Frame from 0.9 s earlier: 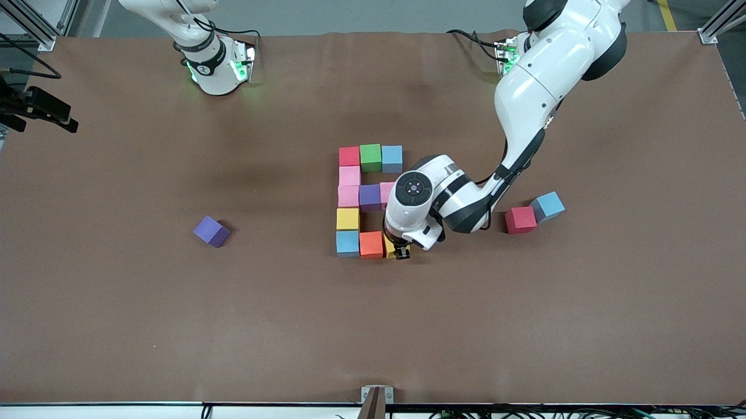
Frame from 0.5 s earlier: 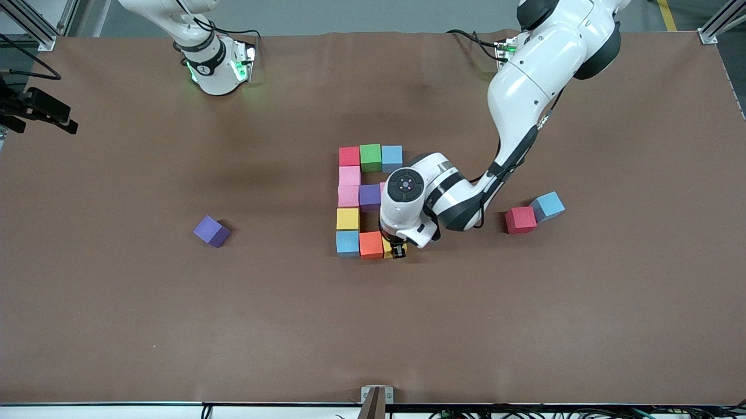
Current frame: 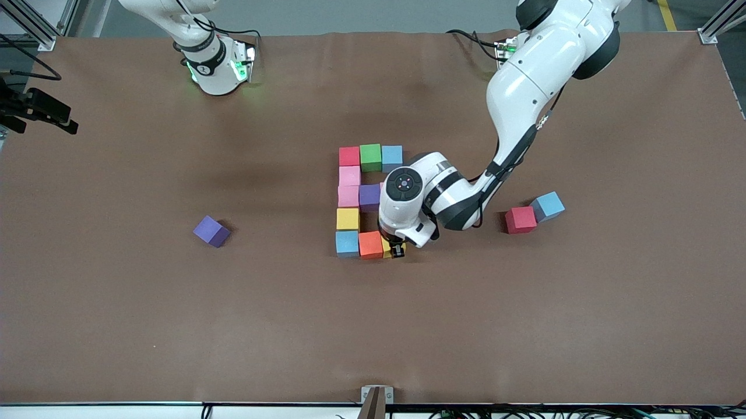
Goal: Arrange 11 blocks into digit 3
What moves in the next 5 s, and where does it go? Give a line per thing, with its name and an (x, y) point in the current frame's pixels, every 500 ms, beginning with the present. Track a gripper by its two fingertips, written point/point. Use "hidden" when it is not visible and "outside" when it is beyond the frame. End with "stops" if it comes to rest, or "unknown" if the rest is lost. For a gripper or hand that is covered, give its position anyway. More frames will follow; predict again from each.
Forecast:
robot's left gripper: (394, 252)/(391, 234) (394, 252)/(391, 234) (393, 252)/(390, 234) (394, 262)/(389, 232) (400, 252)/(399, 220) (467, 243)/(488, 214) (530, 242)/(563, 225) (607, 226)/(648, 216) (663, 177)/(711, 174) (676, 163)/(728, 159) (677, 162)/(730, 158)

